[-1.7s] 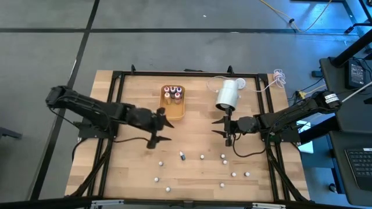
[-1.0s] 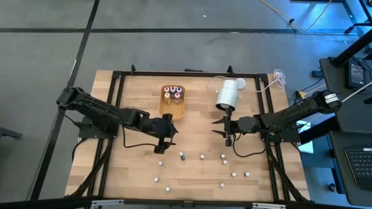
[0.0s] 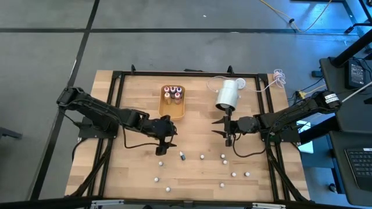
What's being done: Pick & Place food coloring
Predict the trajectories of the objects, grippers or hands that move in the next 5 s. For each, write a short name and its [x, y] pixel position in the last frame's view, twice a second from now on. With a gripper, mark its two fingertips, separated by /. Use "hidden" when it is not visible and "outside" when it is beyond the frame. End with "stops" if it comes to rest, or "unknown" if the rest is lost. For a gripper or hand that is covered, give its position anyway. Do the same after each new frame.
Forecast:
robot's left gripper: [177, 135]/[176, 146] [174, 142]/[171, 152] [168, 148]/[165, 159] [165, 155]/[162, 165] [164, 156]/[161, 166] [164, 159]/[161, 169] [165, 161]/[163, 171] [162, 159]/[159, 169] [162, 158]/[161, 166] [162, 161]/[161, 164] [165, 154]/[165, 156]

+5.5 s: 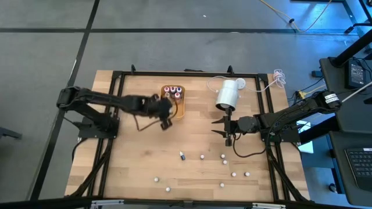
robot's left gripper: [170, 112]/[171, 114] [167, 105]/[168, 106] [166, 107]/[167, 109] [166, 107]/[168, 109] [166, 107]/[168, 109] [165, 108]/[167, 111] [167, 106]/[169, 109] [172, 103]/[173, 106] [168, 123]/[168, 127] stops
robot's right gripper: [211, 130]/[212, 123] [211, 128]/[212, 121] [212, 129]/[212, 122] [212, 129]/[212, 122] [212, 128]/[212, 122] [212, 129]/[212, 122] [212, 128]/[212, 122] [212, 128]/[212, 122] [211, 128]/[211, 121] [208, 130]/[209, 118] [206, 149]/[203, 135]

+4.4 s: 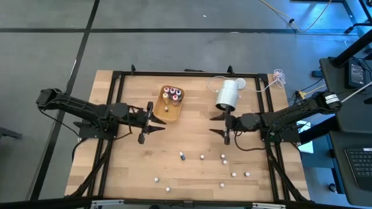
small white-capped food coloring bottle: [202, 157] hidden hidden hidden hidden hidden hidden [177, 107] stops
robot's right gripper: [209, 129]/[210, 120] [207, 145]/[204, 132] [204, 162]/[200, 150] [203, 161]/[200, 154] [202, 158]/[201, 155] [202, 158]/[201, 155] [192, 146]/[191, 144] [175, 112]/[175, 110] [176, 113]/[175, 111] [177, 111]/[177, 109] [178, 111]/[178, 109]

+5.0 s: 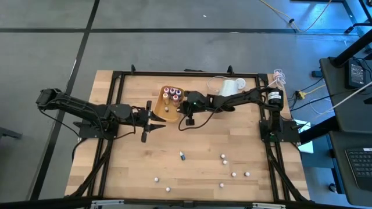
small white-capped food coloring bottle: [178, 110] [172, 112] [167, 114] stops
blue food coloring bottle: [183, 156] [183, 156] [183, 156] [182, 156] [181, 156] [180, 156] [179, 157] [179, 156] [178, 153] [178, 145] [178, 134]
robot's right gripper: [178, 111]/[178, 109] [178, 112]/[178, 108] [184, 142]/[182, 137] [183, 153]/[183, 143] [182, 156]/[183, 146] [182, 160]/[182, 151] [182, 158]/[182, 154] [182, 158]/[181, 154] [181, 159]/[180, 152] [181, 156]/[180, 154] [179, 124]/[179, 120]

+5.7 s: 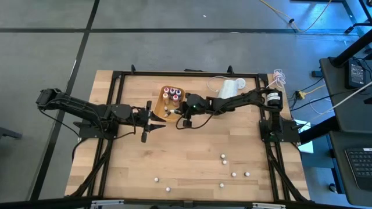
robot's left gripper: [166, 122]/[166, 126] [166, 122]/[166, 126] [166, 122]/[166, 126] [166, 134]/[165, 137] [164, 162]/[162, 165] [173, 171]/[171, 175] [173, 167]/[169, 176] [166, 170]/[162, 180] [161, 173]/[157, 183] [159, 178]/[157, 183] [158, 178]/[157, 180]
robot's right gripper: [176, 113]/[177, 110] [177, 114]/[177, 111] [177, 115]/[177, 110] [177, 118]/[177, 113] [181, 127]/[180, 121] [182, 129]/[181, 123] stops

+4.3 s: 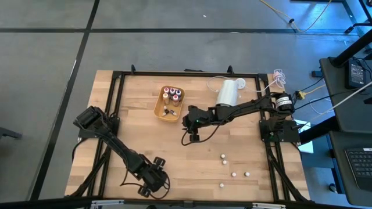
robot's left gripper: [161, 177]/[157, 185] [158, 178]/[157, 181] [160, 161]/[159, 163] [162, 115]/[163, 118] [166, 106]/[167, 109] [170, 110]/[170, 112] [170, 110]/[170, 112] [170, 105]/[171, 110] [171, 110]/[172, 115] [162, 125]/[161, 131] [162, 127]/[160, 132]
robot's right gripper: [183, 129]/[183, 124] [183, 129]/[183, 124] [183, 132]/[182, 126] [183, 125]/[183, 119] [185, 120]/[185, 115] [185, 123]/[185, 118] [183, 123]/[184, 118] [183, 123]/[184, 118] [180, 137]/[179, 132] [177, 168]/[173, 160] [173, 181]/[167, 169]

